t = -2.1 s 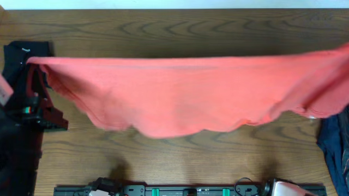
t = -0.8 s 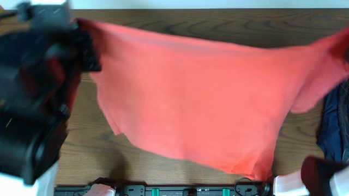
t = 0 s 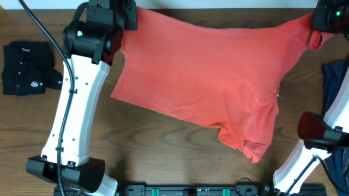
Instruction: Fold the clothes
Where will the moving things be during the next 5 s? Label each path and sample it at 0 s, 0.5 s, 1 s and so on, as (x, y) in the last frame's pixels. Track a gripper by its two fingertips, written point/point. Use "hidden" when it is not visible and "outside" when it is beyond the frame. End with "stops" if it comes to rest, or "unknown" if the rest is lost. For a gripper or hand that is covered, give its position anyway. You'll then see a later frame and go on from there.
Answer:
coral red t-shirt: (215, 73) (217, 65) (213, 92) (201, 121) (204, 124) (217, 130) (199, 130) (197, 117) (195, 104) (194, 91) (187, 86)
robot's left gripper: (115, 5)/(116, 5) outside (24, 81)/(26, 80) (37, 114)/(38, 114) (33, 112)/(34, 111) (38, 120)/(39, 120) (55, 120)/(56, 120) (75, 101)/(76, 101) (98, 63)/(98, 63) (96, 50)/(96, 50) (86, 45)/(87, 45)
robot's right gripper: (316, 19)/(316, 19) (340, 6)/(340, 6) outside outside outside outside outside (318, 84)/(318, 84) (295, 58)/(295, 58) (291, 29)/(291, 29) (277, 21)/(277, 21)

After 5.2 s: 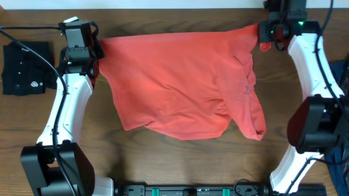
coral red t-shirt: (184, 83) (189, 87) (188, 88) (188, 69) (202, 79) (198, 107) (202, 105) (199, 82) (197, 72) (196, 79) (196, 79)
robot's left gripper: (81, 47)/(81, 46) (91, 63)/(92, 63) (90, 60)/(91, 60) (70, 27)/(70, 27) (55, 67)/(56, 67) (50, 78)/(51, 78) (73, 37)/(74, 37) (104, 20)/(105, 20) (99, 28)/(99, 28) (99, 41)/(100, 41) (106, 46)/(106, 46)
robot's right gripper: (263, 29)/(263, 29) (260, 36)/(260, 36) (255, 37)/(255, 37) outside (340, 26)/(340, 26) outside (337, 13)/(337, 13) (282, 14)/(282, 14) (287, 20)/(287, 20) (267, 40)/(267, 40) (269, 38)/(269, 38)

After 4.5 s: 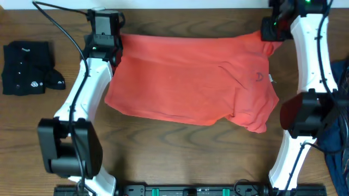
coral red t-shirt: (196, 79) (196, 79) (196, 80) (197, 83) (197, 87) stops
robot's left gripper: (99, 39)/(99, 39) (106, 47)/(106, 47) (105, 36)/(105, 36) (110, 58)/(110, 57) (109, 68)/(116, 66) (100, 68)/(124, 63) (91, 56)/(110, 51) (97, 76)/(113, 72) (106, 99)/(120, 95) (114, 114)/(130, 109) (112, 113)/(131, 103)
robot's right gripper: (267, 39)/(267, 39) (268, 39)/(268, 39) (269, 32)/(269, 32) (262, 54)/(262, 54) (251, 72)/(255, 72) (248, 57)/(262, 58) (251, 25)/(270, 24) (237, 44)/(259, 40) (231, 102)/(252, 99) (233, 134)/(255, 133) (229, 140)/(251, 141)

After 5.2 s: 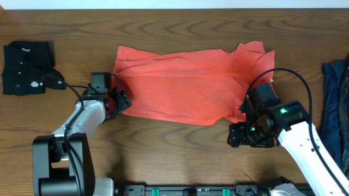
coral red t-shirt: (197, 87) (197, 87) (196, 90) (193, 93) (191, 93) (189, 94) (189, 94) (189, 93) (189, 93) (190, 96) (191, 100)
robot's left gripper: (108, 113)/(125, 102) (112, 105)/(112, 105) (114, 118)/(115, 118) (103, 114)/(104, 114) (95, 105)/(95, 104) (91, 104)/(92, 104) (91, 104)/(92, 104) (92, 105)/(92, 104) (95, 101)/(95, 101) (92, 109)/(93, 109) (97, 120)/(97, 119)
robot's right gripper: (228, 142)/(251, 142) (228, 142)/(249, 144) (225, 136)/(248, 138) (227, 133)/(246, 136) (236, 130)/(252, 137) (243, 134)/(250, 138) (244, 129)/(244, 129) (253, 118)/(253, 118) (265, 107)/(265, 107) (273, 110)/(273, 110) (272, 117)/(272, 117)

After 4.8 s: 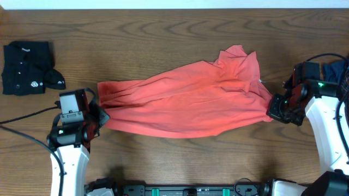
robot's right gripper: (273, 116)/(273, 116) (267, 104)/(267, 104) (261, 93)/(261, 93) (253, 78)/(253, 78) (239, 85)/(245, 87) (240, 90)/(249, 92) (232, 113)/(242, 115) (234, 115)/(243, 118) (246, 115)/(254, 120) (245, 108)/(252, 111) (239, 99)/(247, 103)

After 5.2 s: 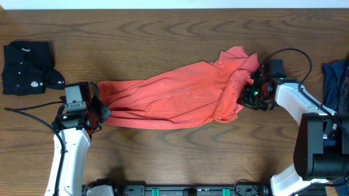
robot's left gripper: (98, 114)/(98, 114) (98, 113)/(98, 113) (98, 113)/(99, 113) (104, 108)/(104, 108) (100, 127)/(101, 126) (100, 119)/(101, 119) (103, 111)/(103, 110) (94, 117)/(95, 117) (91, 120)/(91, 120) (92, 122)/(92, 121) (91, 119)/(91, 118)
robot's right gripper: (238, 101)/(240, 102) (246, 109)/(246, 109) (260, 107)/(260, 107) (259, 99)/(259, 99) (259, 97)/(259, 97) (258, 85)/(258, 85) (249, 74)/(249, 74) (236, 58)/(236, 58) (234, 57)/(234, 57) (226, 63)/(227, 63) (212, 55)/(234, 56)

